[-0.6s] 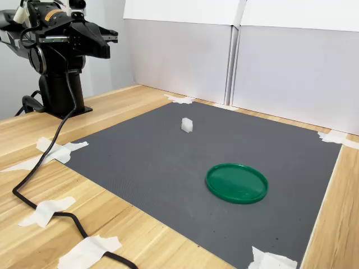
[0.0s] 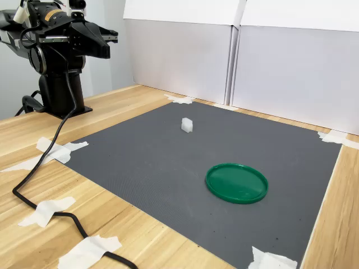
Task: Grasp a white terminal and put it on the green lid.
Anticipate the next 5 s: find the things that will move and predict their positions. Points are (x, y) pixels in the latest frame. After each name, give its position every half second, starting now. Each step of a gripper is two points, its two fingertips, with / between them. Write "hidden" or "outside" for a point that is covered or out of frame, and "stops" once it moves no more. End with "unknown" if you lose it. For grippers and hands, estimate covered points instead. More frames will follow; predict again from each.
black robot gripper: (107, 53)/(109, 52) (107, 55)/(109, 54) (107, 57)/(109, 55) (109, 49)/(110, 48) (115, 45)/(117, 44) (126, 67)/(128, 66) (148, 85)/(159, 76) (163, 93)/(175, 82) (172, 108)/(186, 98) (181, 122)/(196, 112) (183, 130)/(196, 121)

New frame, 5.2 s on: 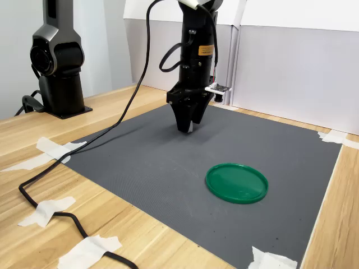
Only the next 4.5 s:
white terminal block: (187, 125) hidden (187, 124) (208, 112) (218, 137) (226, 171) (227, 175) stops
black robot gripper: (183, 132)/(196, 123) (186, 133)/(195, 126) (188, 132)/(193, 128) (210, 117)/(214, 114) (222, 144)/(226, 139) (231, 182)/(235, 175) (238, 187)/(246, 175) (238, 121)/(250, 111) (162, 22)/(168, 18) (119, 35)/(121, 32)

